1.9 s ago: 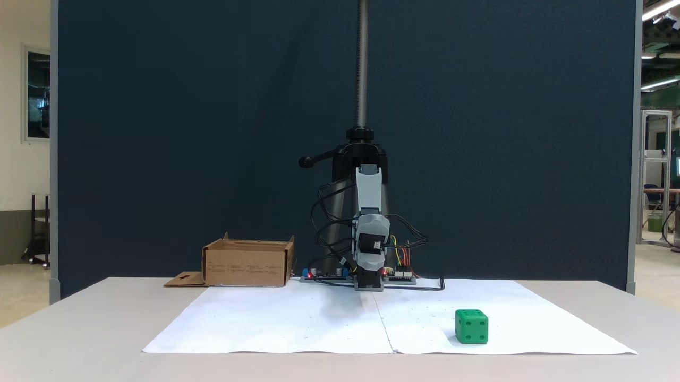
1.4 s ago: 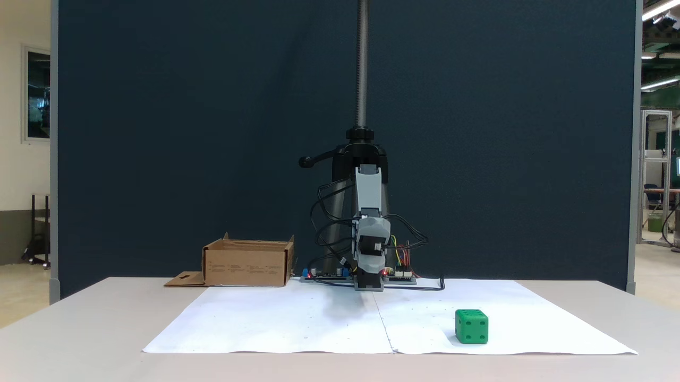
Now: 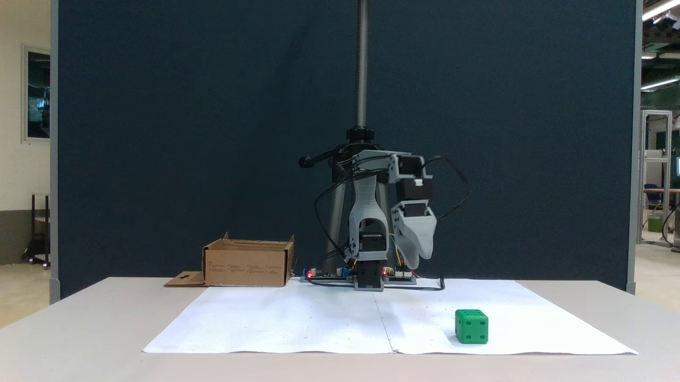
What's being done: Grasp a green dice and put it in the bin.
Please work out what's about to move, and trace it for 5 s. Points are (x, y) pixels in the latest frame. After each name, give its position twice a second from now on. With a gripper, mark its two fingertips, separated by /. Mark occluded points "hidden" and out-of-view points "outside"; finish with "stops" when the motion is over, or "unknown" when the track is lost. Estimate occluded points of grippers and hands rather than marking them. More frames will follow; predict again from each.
green dice: (472, 326) (472, 326) (472, 326) (472, 326) (472, 326) (472, 326) (470, 325) (465, 322) (440, 303) (338, 214) (252, 192)
gripper: (434, 262)/(424, 269) (450, 268)/(443, 269) (485, 272)/(477, 275) (488, 319)/(479, 314) (491, 329)/(482, 324) (490, 339)/(480, 332) (487, 343)/(478, 336) (482, 342)/(476, 336) (465, 328)/(462, 323) (321, 217)/(335, 225) (217, 183)/(233, 193)

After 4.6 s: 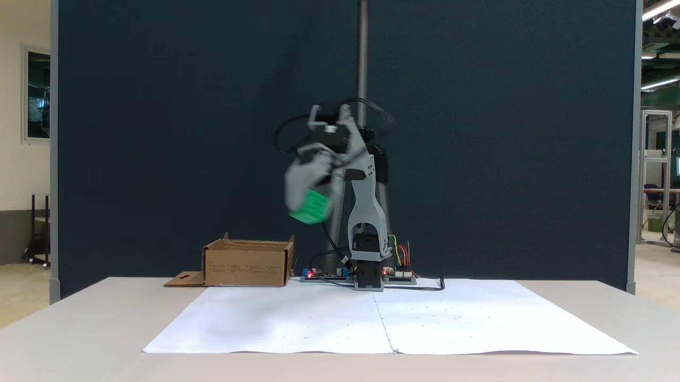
green dice: (308, 206) (238, 189) (236, 209) (244, 217) hidden hidden hidden hidden hidden hidden hidden
gripper: (288, 205)/(304, 214) (212, 182)/(226, 192) (212, 208)/(224, 214) (228, 216)/(241, 220) (218, 211)/(243, 218) (220, 169)/(246, 185) (292, 166)/(313, 185) (373, 230)/(374, 244) (392, 228)/(389, 254) (377, 247)/(378, 275) (374, 242)/(375, 274)

